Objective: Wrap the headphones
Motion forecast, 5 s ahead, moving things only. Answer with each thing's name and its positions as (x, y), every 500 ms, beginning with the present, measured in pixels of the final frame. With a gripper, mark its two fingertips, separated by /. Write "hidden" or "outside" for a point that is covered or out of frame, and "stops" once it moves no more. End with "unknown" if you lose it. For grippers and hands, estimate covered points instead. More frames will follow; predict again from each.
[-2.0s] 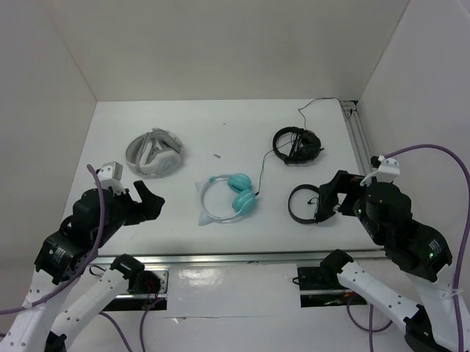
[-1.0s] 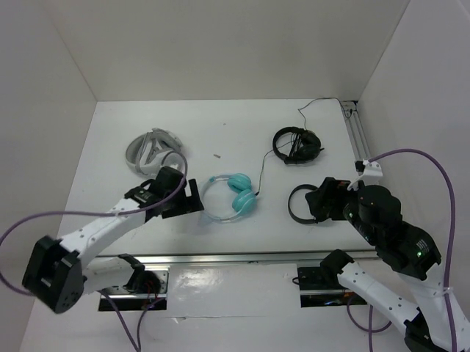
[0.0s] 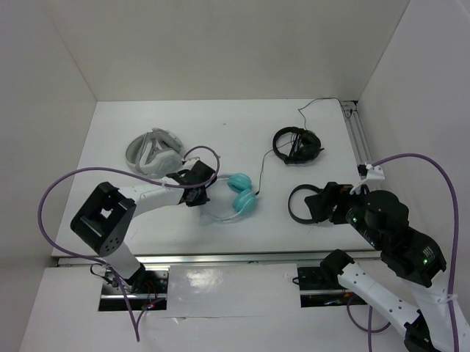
teal cat-ear headphones with cable: (228, 198) (204, 186) (157, 169) (162, 168) (151, 164) (185, 183) (222, 213) (213, 204) (219, 217) (229, 242) (227, 240)
robot's left gripper: (201, 202)/(201, 202) (168, 187)/(168, 187) (118, 168)/(118, 168) (122, 164)/(122, 164) (101, 160)/(101, 160) (149, 174)/(149, 174) (199, 190)/(199, 190) (183, 183)/(184, 183) (192, 193)/(192, 193) (210, 211)/(210, 212) (207, 213)/(207, 213)
robot's right gripper: (306, 197)/(331, 197) (271, 216)/(284, 199) (242, 184)/(256, 166) (230, 170)/(242, 157) (241, 167)/(241, 167) (241, 171)/(241, 171) (245, 181)/(245, 181) (253, 175)/(253, 175) (246, 177)/(246, 177) (247, 171)/(247, 171) (237, 179)/(237, 179)

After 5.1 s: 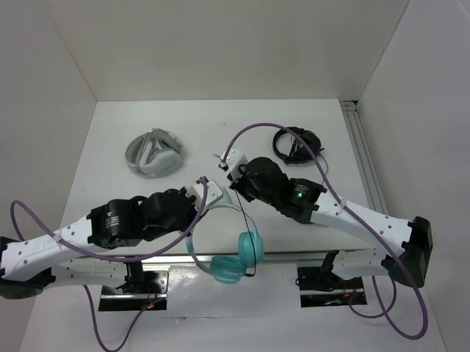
teal cat-ear headphones with cable: (227, 239) (213, 225) (223, 192) (196, 161) (187, 150) (187, 151) (195, 175) (206, 206) (199, 185) (190, 165) (186, 165)
robot's left gripper: (205, 212)/(206, 212) (186, 196)/(186, 196) (191, 178)/(191, 178) (155, 163)/(155, 163) (140, 155)/(140, 155) (141, 154)/(141, 154) (166, 169)/(166, 169) (175, 195)/(175, 195) (161, 171)/(161, 171) (165, 181)/(165, 181) (149, 170)/(149, 170)
robot's right gripper: (236, 182)/(236, 182) (221, 185)/(224, 181) (211, 193)/(215, 189) (222, 209)/(222, 209) (210, 248)/(210, 248) (217, 237)/(217, 237) (222, 208)/(222, 208) (244, 176)/(244, 176) (216, 208)/(216, 208) (207, 230)/(207, 230) (215, 224)/(215, 224)

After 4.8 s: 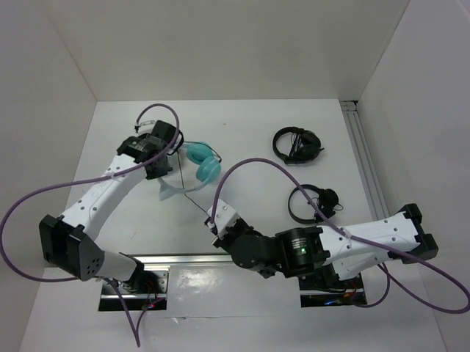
teal cat-ear headphones with cable: (189, 167) (182, 161) (212, 200) (227, 207) (223, 206) (221, 213) (220, 210) (219, 208) (219, 210) (221, 210) (203, 161)
robot's left gripper: (156, 173)/(156, 173) (149, 168)/(149, 168) (185, 189)/(185, 189) (195, 197)/(195, 197) (193, 192)/(193, 192) (190, 194)/(190, 194) (189, 191)/(189, 191) (187, 190)/(187, 190) (187, 194)/(187, 194) (189, 193)/(189, 193) (167, 160)/(167, 160)
robot's right gripper: (214, 222)/(214, 222) (212, 227)/(212, 227) (231, 168)/(231, 168) (251, 152)/(251, 152) (235, 162)/(235, 162) (214, 184)/(217, 181) (204, 194)/(207, 191) (199, 195)/(202, 192) (197, 185)/(201, 183) (197, 185)/(197, 185) (208, 223)/(208, 223)

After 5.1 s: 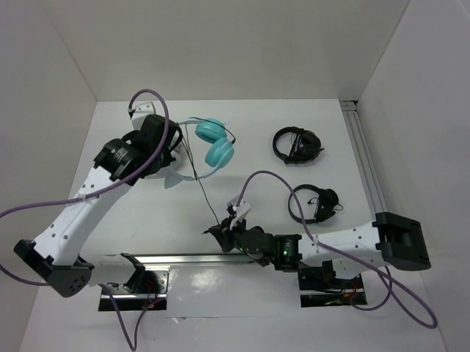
teal cat-ear headphones with cable: (199, 149) (208, 176) (223, 213) (234, 232) (232, 238) (223, 240) (224, 228) (231, 210) (238, 205) stops
robot's left gripper: (163, 156)/(163, 156) (172, 171)/(172, 171) (200, 203)/(200, 203) (213, 219)/(213, 219) (208, 215)/(208, 216) (199, 223)/(199, 223) (198, 209)/(198, 210) (207, 198)/(207, 198) (203, 198)/(213, 199) (180, 180)/(207, 180) (120, 205)/(146, 202)
robot's right gripper: (210, 228)/(210, 228) (211, 221)/(211, 221) (237, 209)/(237, 209) (248, 206)/(248, 206) (248, 204)/(248, 203) (258, 191)/(265, 186) (251, 181)/(278, 170) (255, 187)/(283, 178) (259, 186)/(288, 178) (278, 176)/(308, 173) (316, 180)/(343, 180)

